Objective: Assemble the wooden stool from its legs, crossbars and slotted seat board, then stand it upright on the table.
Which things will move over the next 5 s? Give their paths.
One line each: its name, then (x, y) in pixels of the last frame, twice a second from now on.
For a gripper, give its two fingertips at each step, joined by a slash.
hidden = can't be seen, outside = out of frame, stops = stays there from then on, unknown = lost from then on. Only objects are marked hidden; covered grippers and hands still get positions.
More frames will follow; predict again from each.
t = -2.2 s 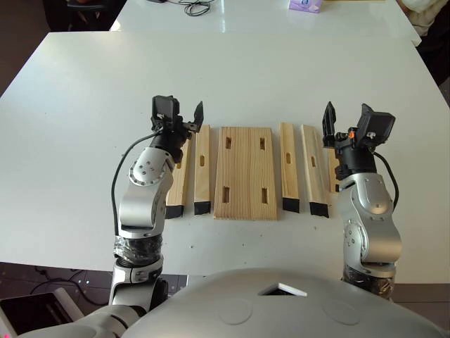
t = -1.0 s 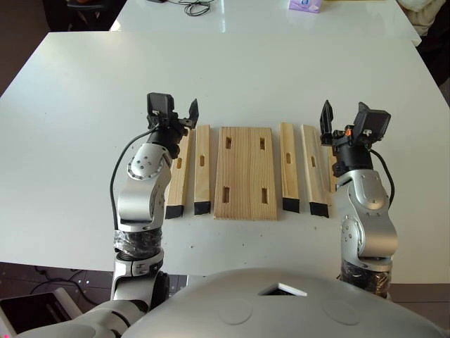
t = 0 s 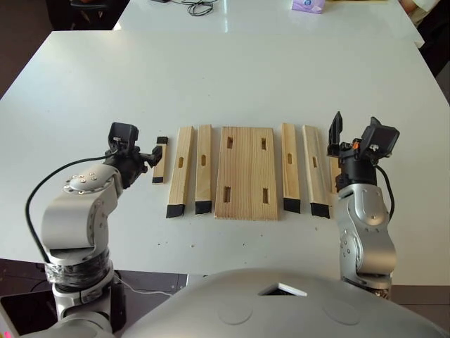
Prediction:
short wooden crossbar: (160, 161) (160, 161) (160, 161) (160, 161) (161, 160) (158, 154) (162, 95) (202, 36) (247, 79) (292, 122) (302, 133)
left gripper: (131, 144)/(160, 146) (138, 148)/(163, 153) (144, 151)/(167, 155) (145, 163)/(167, 168) (148, 165)/(168, 169) (146, 161)/(161, 164) (151, 108)/(166, 111) (187, 59)/(201, 65) (226, 99)/(237, 110) (266, 139)/(272, 154) (275, 148)/(281, 165)
right gripper: (339, 111)/(373, 116) (343, 114)/(377, 121) (344, 119)/(376, 128) (342, 121)/(373, 130) (339, 122)/(369, 131) (343, 123)/(373, 133) (355, 108)/(385, 117) (358, 94)/(381, 97) (331, 111)/(342, 104) (304, 128)/(303, 111) (297, 134)/(295, 117)

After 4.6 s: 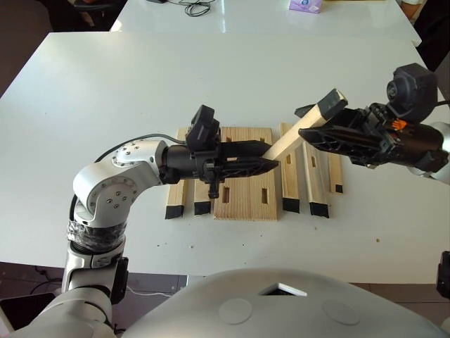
short wooden crossbar: (301, 130) (303, 133) (312, 130) (330, 132) (336, 148) (332, 156) (330, 165) (326, 165) (319, 160) (317, 158) (319, 154)
pale wooden leg: (314, 170) (314, 170) (314, 170) (314, 170) (314, 170) (313, 173) (312, 182) (310, 184) (308, 180) (307, 179) (310, 176)
left gripper: (274, 146)/(279, 163) (275, 148)/(281, 165) (266, 147)/(274, 167) (250, 144)/(261, 169) (250, 144)/(263, 169) (252, 146)/(265, 170) (255, 148)/(267, 173) (257, 151)/(269, 177) (259, 154)/(270, 181) (260, 152)/(271, 178) (259, 146)/(272, 171)
right gripper: (298, 132)/(295, 112) (297, 135)/(295, 118) (304, 132)/(304, 117) (320, 135)/(325, 120) (327, 152)/(331, 139) (323, 160)/(327, 146) (321, 169)/(324, 156) (317, 169)/(320, 156) (309, 167)/(312, 153) (300, 176)/(308, 156) (306, 167)/(315, 141)

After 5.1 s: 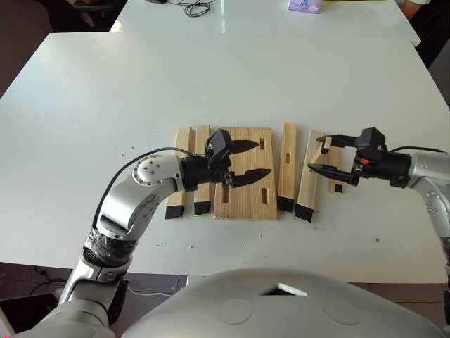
left gripper: (259, 144)/(272, 170) (259, 146)/(271, 172) (259, 145)/(272, 171) (260, 143)/(273, 168) (258, 144)/(272, 169) (256, 145)/(268, 170) (255, 143)/(267, 167) (254, 143)/(268, 167) (252, 144)/(266, 167) (248, 144)/(263, 167) (246, 144)/(262, 166)
right gripper: (307, 165)/(316, 139) (313, 145)/(321, 127) (302, 116)/(310, 98) (291, 103)/(300, 87) (279, 136)/(286, 119) (275, 159)/(282, 139) (283, 203)/(287, 185) (286, 227)/(291, 211) (302, 225)/(308, 210) (305, 204)/(320, 192) (307, 197)/(325, 186)

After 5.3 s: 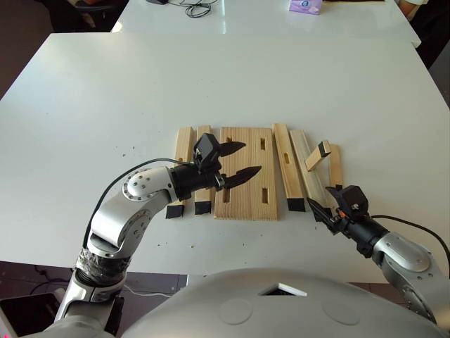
short wooden crossbar: (317, 156) (324, 154) (319, 155) (315, 154) (321, 151) (321, 150) (320, 150) (325, 136) (340, 106) (355, 83) (364, 67)
pale wooden leg: (309, 175) (310, 175) (308, 174) (307, 174) (307, 172) (307, 171) (306, 171) (309, 156) (308, 127) (289, 111) (272, 102)
left gripper: (246, 144)/(262, 166) (247, 142)/(262, 165) (247, 142)/(262, 164) (247, 142)/(262, 164) (248, 142)/(264, 164) (250, 143)/(266, 165) (251, 143)/(268, 165) (241, 129)/(258, 149) (234, 108)/(252, 126) (254, 106)/(269, 127) (273, 104)/(284, 129)
right gripper: (307, 198)/(325, 187) (304, 198)/(322, 189) (303, 199)/(322, 189) (302, 198)/(323, 188) (302, 189)/(323, 182) (301, 187)/(322, 180) (301, 184)/(321, 178) (305, 171)/(324, 165) (309, 152)/(327, 142) (307, 151)/(321, 132) (304, 153)/(315, 126)

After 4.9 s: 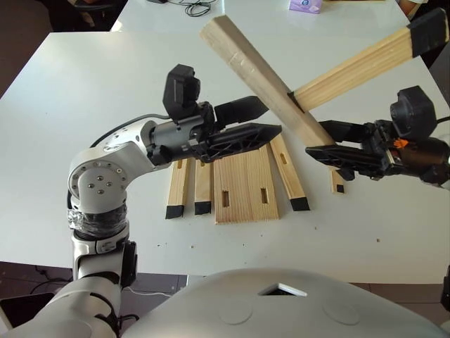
short wooden crossbar: (366, 65) (354, 76) (349, 83) (347, 99) (342, 101) (271, 115) (245, 155) (238, 167) (240, 175) stops
pale wooden leg: (274, 99) (264, 117) (262, 122) (264, 130) (262, 128) (207, 120) (191, 155) (187, 167) (188, 175) (189, 175) (193, 174)
left gripper: (270, 104)/(282, 128) (283, 105)/(290, 133) (279, 115)/(291, 138) (283, 125)/(293, 148) (279, 122)/(289, 144) (228, 120)/(235, 142) (209, 152)/(213, 174) (205, 163)/(209, 185) (207, 171)/(210, 193) (207, 169)/(211, 191) (209, 168)/(213, 190)
right gripper: (305, 149)/(316, 123) (299, 166)/(308, 136) (297, 170)/(306, 139) (297, 177)/(304, 146) (302, 200)/(312, 160) (321, 205)/(326, 177) (316, 208)/(325, 182) (314, 207)/(325, 181) (312, 206)/(323, 180) stops

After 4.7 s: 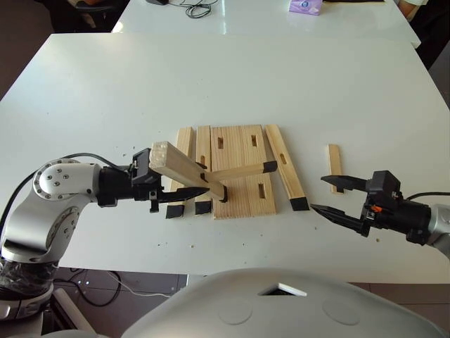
short wooden crossbar: (240, 172) (244, 175) (247, 178) (247, 180) (245, 182) stops
pale wooden leg: (189, 173) (195, 175) (199, 177) (200, 181) (198, 186) (198, 186) (198, 186) (198, 185) (197, 186) (196, 188) (195, 190)
slotted wooden leg with black tip: (179, 173) (179, 173) (180, 173) (181, 173) (181, 173) (180, 174) (176, 174) (170, 171) (193, 126) (224, 71) (255, 15)
left gripper: (207, 167)/(210, 189) (211, 169)/(215, 190) (215, 170)/(218, 192) (205, 172)/(210, 196) (179, 173)/(189, 198) (166, 179)/(183, 195) (163, 184)/(183, 193) (157, 177)/(175, 182) (178, 131)/(197, 141) (206, 76)/(227, 91) (234, 20)/(256, 42)
right gripper: (310, 205)/(321, 178) (309, 207)/(319, 179) (308, 209)/(317, 181) (307, 211)/(316, 183) (306, 214)/(316, 187) (305, 216)/(316, 190) (303, 215)/(314, 189) (300, 212)/(312, 186) (313, 184)/(326, 158) (329, 150)/(344, 122) (346, 116)/(361, 87)

